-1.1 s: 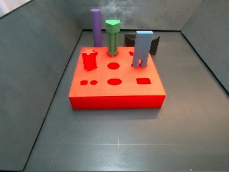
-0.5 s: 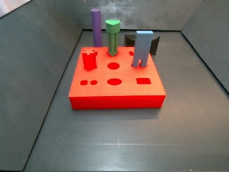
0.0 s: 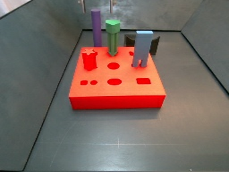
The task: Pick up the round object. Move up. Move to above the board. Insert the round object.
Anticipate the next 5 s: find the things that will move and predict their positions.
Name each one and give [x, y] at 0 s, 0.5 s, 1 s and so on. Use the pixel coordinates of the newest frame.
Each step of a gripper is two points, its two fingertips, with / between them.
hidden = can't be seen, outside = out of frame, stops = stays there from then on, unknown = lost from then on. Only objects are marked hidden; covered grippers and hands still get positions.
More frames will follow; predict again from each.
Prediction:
purple cylinder: [97, 31] [98, 31] [98, 31] [99, 31] [99, 24] [99, 14] [101, 6] [102, 0] hidden hidden [113, 0]
gripper: [111, 13]/[87, 14] [110, 21]/[87, 21] [105, 21]/[94, 21] [105, 22]/[95, 22] [105, 13]/[94, 13] outside outside outside outside outside outside

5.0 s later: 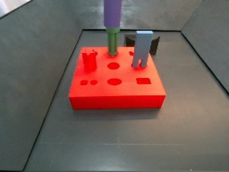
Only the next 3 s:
purple cylinder: [113, 0] [114, 0] [118, 17] [120, 35] [111, 38] [112, 44] [115, 51]
gripper: outside outside [129, 1]/outside [130, 25]/[114, 24] [119, 26]/[103, 26] [123, 28]/[108, 28] [125, 39]/[111, 39]

